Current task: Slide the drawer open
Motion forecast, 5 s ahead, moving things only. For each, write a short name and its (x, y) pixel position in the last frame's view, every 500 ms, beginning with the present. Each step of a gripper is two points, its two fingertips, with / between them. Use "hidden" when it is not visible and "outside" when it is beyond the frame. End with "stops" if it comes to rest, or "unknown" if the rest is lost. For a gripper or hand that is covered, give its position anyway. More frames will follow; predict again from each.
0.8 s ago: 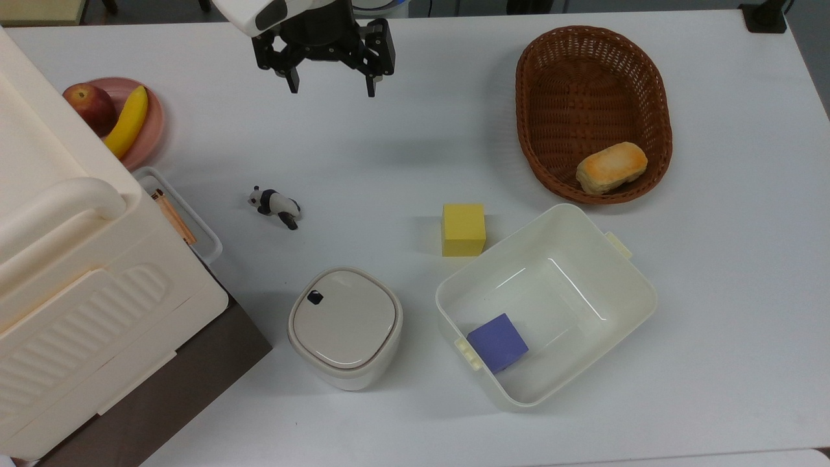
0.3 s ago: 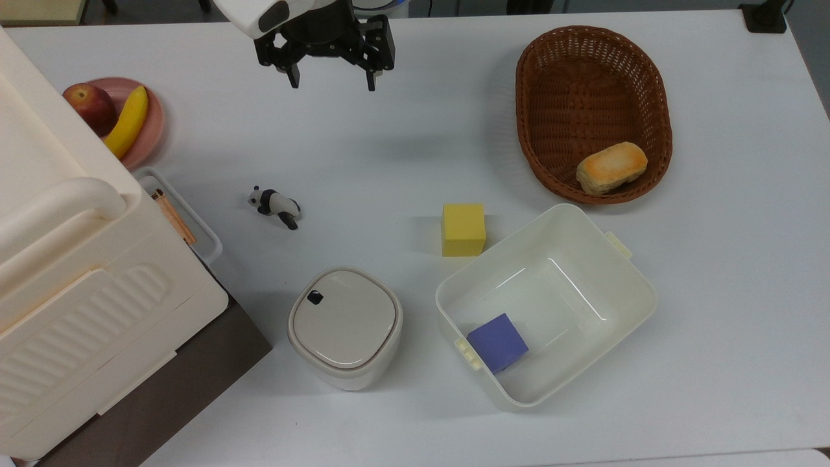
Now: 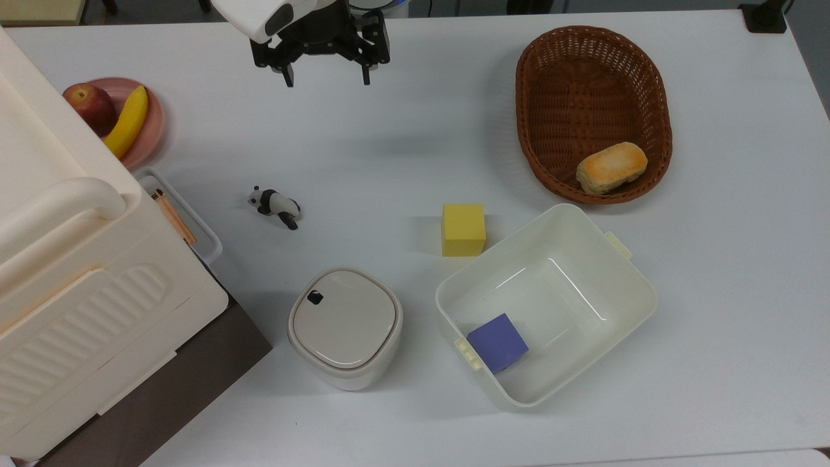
wooden drawer with white handle: (122, 257) (122, 257) (122, 257) (122, 257) (123, 256) (132, 250) (148, 240) (170, 225) (191, 210) (197, 206) (197, 206)
gripper: (293, 81)/(363, 79) (238, 94)/(308, 90) (169, 155)/(237, 150) (142, 184)/(208, 181) (176, 212)/(231, 205) (190, 217)/(229, 211) (208, 209)/(245, 202) (233, 194)/(271, 186) (259, 184)/(295, 174) (270, 167)/(325, 154) (299, 72)/(371, 63)

